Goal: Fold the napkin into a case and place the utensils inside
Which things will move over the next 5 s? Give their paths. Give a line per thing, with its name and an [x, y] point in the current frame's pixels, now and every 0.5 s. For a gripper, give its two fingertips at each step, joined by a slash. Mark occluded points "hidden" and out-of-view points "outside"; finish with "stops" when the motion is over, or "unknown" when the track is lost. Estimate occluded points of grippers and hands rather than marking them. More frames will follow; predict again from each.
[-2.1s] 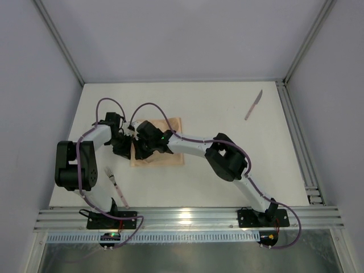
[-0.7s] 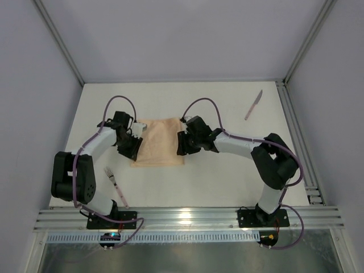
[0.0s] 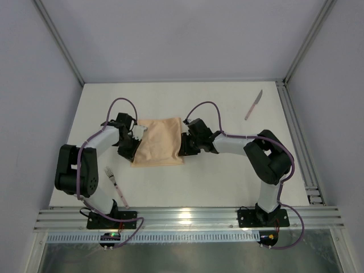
peach cloth napkin: [158, 143] [158, 144] [158, 145] [158, 146] [158, 146] [158, 147] [157, 148] [157, 148] [158, 149] [166, 154] [174, 163]
robot's left gripper: [133, 161]/[133, 161] [133, 160]/[133, 160] [131, 165]/[131, 165] [131, 164]/[131, 164] [132, 168]/[132, 168] [129, 167]/[133, 169] [137, 161]/[143, 169] [142, 166]/[145, 173] [143, 169]/[143, 169] [143, 153]/[149, 166] [132, 154]/[140, 161]
robot's right gripper: [179, 155]/[182, 155] [180, 156]/[183, 156] [180, 156]/[183, 156] [179, 157]/[181, 156] [178, 162]/[178, 162] [179, 163]/[180, 163] [180, 120]/[189, 123] [175, 127]/[180, 129] [178, 128]/[178, 128] [196, 141]/[196, 141] [205, 167]/[209, 169]

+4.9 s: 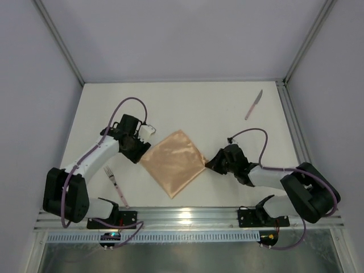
peach cloth napkin: [175, 163] [174, 163] [174, 163] [174, 164] [172, 165] [169, 167] stops
robot's left gripper: [131, 154]/[139, 161] [136, 151]/[142, 155] [140, 155]/[142, 156] [140, 157]/[140, 157] [139, 157]/[139, 157] [134, 169]/[134, 169] [130, 166]/[134, 169] [133, 158]/[136, 161] [134, 170]/[136, 171] [132, 155]/[137, 160] [123, 156]/[129, 159]
robot's right gripper: [206, 165]/[207, 165] [209, 159]/[219, 161] [200, 149]/[206, 150] [198, 149]/[203, 149] [196, 148]/[201, 148] [194, 149]/[200, 149] [194, 145]/[199, 144] [198, 158]/[198, 158] [200, 161]/[200, 161] [174, 124]/[177, 123] [164, 133]/[167, 132]

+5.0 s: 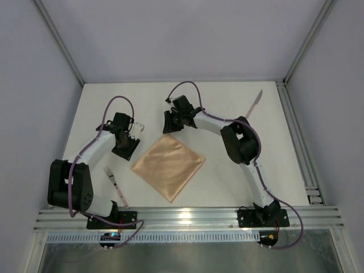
robot's left gripper: [123, 156]/[129, 160] [123, 156]/[129, 159] [123, 156]/[129, 159] [123, 156]/[129, 159] [123, 156]/[129, 159] [123, 156]/[129, 159] [142, 140]/[149, 144] [157, 144]/[162, 152] [158, 141]/[161, 146] [160, 147]/[160, 147] [160, 148]/[160, 148]
robot's right gripper: [164, 133]/[167, 132] [166, 135]/[166, 134] [164, 131]/[166, 131] [165, 134]/[169, 134] [166, 136]/[167, 136] [166, 137]/[166, 137] [166, 142]/[166, 142] [167, 146]/[167, 146] [166, 147]/[166, 147] [170, 149]/[170, 149] [170, 144]/[173, 144]

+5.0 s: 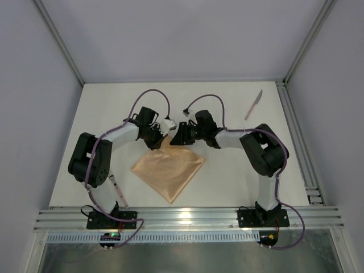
robot's left gripper: [160, 148]/[160, 148] [161, 146]/[161, 146] [160, 148]/[160, 148] [161, 148]/[161, 148] [157, 146]/[160, 149] [143, 142]/[147, 146] [136, 158]/[139, 161] [135, 165]/[137, 166] [135, 164]/[137, 166] [136, 163]/[138, 165] [136, 167]/[138, 169]
robot's right gripper: [170, 144]/[173, 144] [172, 157]/[176, 153] [164, 148]/[169, 143] [165, 148]/[166, 146] [165, 151]/[165, 151] [163, 170]/[163, 170] [167, 191]/[167, 191] [168, 196]/[168, 196] [171, 202]/[171, 199] [169, 202]/[168, 193] [181, 166]/[181, 166]

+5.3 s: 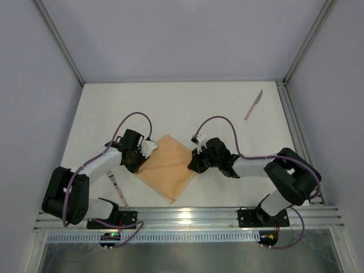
robot's left gripper: [135, 168]/[137, 170] [135, 168]/[136, 169] [135, 167]/[136, 168] [135, 166]/[136, 168] [135, 166]/[137, 168] [135, 164]/[137, 167] [159, 154]/[162, 161] [182, 155]/[185, 161] [184, 161]/[184, 162] stops
robot's right gripper: [188, 167]/[188, 167] [193, 161]/[195, 161] [203, 157]/[208, 159] [201, 161]/[205, 164] [201, 160]/[202, 161] [200, 159]/[200, 159] [198, 159]/[198, 159] [197, 157]/[199, 157] [198, 155]/[198, 155] [203, 150]/[203, 150] [198, 152]/[202, 154]

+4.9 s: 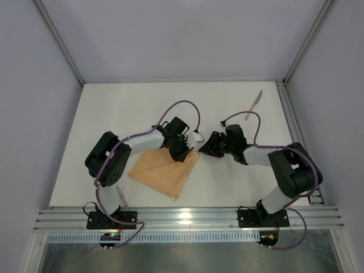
peach cloth napkin: [164, 166] [164, 166] [164, 166] [164, 166] [164, 166] [164, 166] [164, 164] [164, 160] stops
robot's left gripper: [184, 161]/[184, 161] [184, 161]/[184, 161] [182, 156]/[184, 161] [177, 150]/[179, 162] [174, 189]/[170, 200] [174, 193]/[171, 202] [176, 194]/[175, 196] [175, 187]/[175, 187] [176, 177]/[176, 177] stops
robot's right gripper: [199, 150]/[204, 152] [198, 154]/[198, 154] [197, 153]/[200, 154] [199, 146]/[204, 147] [204, 148]/[209, 149] [205, 149]/[210, 150] [205, 149]/[211, 150] [211, 144]/[217, 141] [199, 181]/[202, 167] [186, 183]/[188, 168] [180, 185]/[183, 170]

